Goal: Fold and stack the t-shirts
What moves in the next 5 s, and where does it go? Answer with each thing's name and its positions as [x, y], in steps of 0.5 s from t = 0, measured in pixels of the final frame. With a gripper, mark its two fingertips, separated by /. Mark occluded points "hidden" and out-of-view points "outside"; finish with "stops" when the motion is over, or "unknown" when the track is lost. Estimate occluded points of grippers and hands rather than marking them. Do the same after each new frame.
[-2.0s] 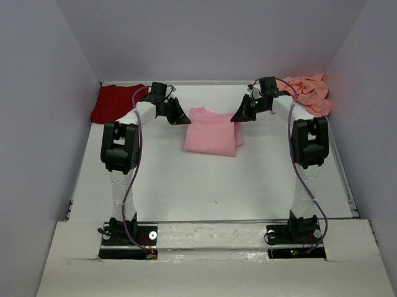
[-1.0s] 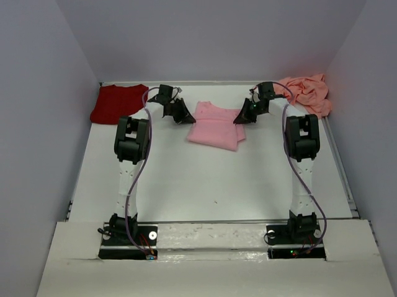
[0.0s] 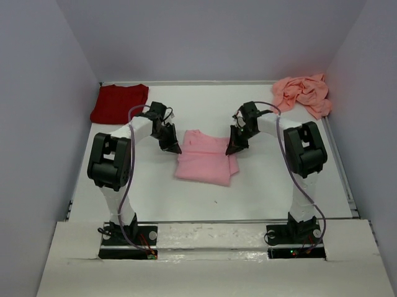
robot's left gripper: [181, 153]/[181, 153] [183, 157]/[183, 157] [178, 144]/[185, 142] [190, 140]/[190, 140] [212, 152]/[212, 152] [216, 159]/[216, 159] [219, 170]/[219, 170] [220, 172]/[220, 172] [219, 172]/[219, 172] [222, 165]/[222, 165] [224, 155]/[224, 155]
robot's right gripper: [227, 154]/[227, 154] [228, 160]/[235, 162] [225, 150]/[237, 152] [238, 159]/[239, 159] [227, 166]/[227, 166] [219, 180]/[219, 180] [214, 185]/[214, 185] [213, 188]/[213, 188] [214, 186]/[214, 186] [225, 170]/[225, 170] [214, 152]/[225, 156]

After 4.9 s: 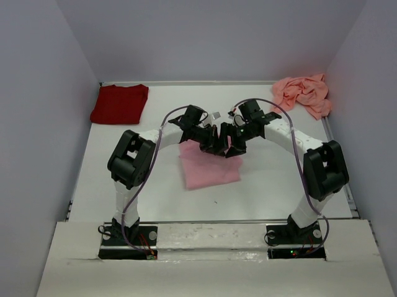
pink t-shirt: [210, 161] [210, 161] [210, 161] [210, 161] [212, 161] [219, 159] [217, 152] [197, 131] [177, 112] [167, 108] [166, 108]
robot's left gripper: [226, 155]/[226, 155] [208, 143]/[208, 143] [197, 145]/[197, 145] [179, 148]/[195, 145] [176, 164]/[193, 160] [186, 162]/[201, 159] [205, 151]/[205, 151] [172, 123]/[172, 123] [161, 113]/[161, 113] [137, 105]/[152, 99] [147, 97]/[165, 94]
robot's right gripper: [214, 153]/[225, 156] [218, 143]/[229, 146] [223, 143]/[234, 145] [230, 147]/[242, 146] [231, 148]/[243, 147] [231, 149]/[243, 149] [231, 149]/[243, 148] [231, 148]/[243, 148] [231, 149]/[243, 148] stops

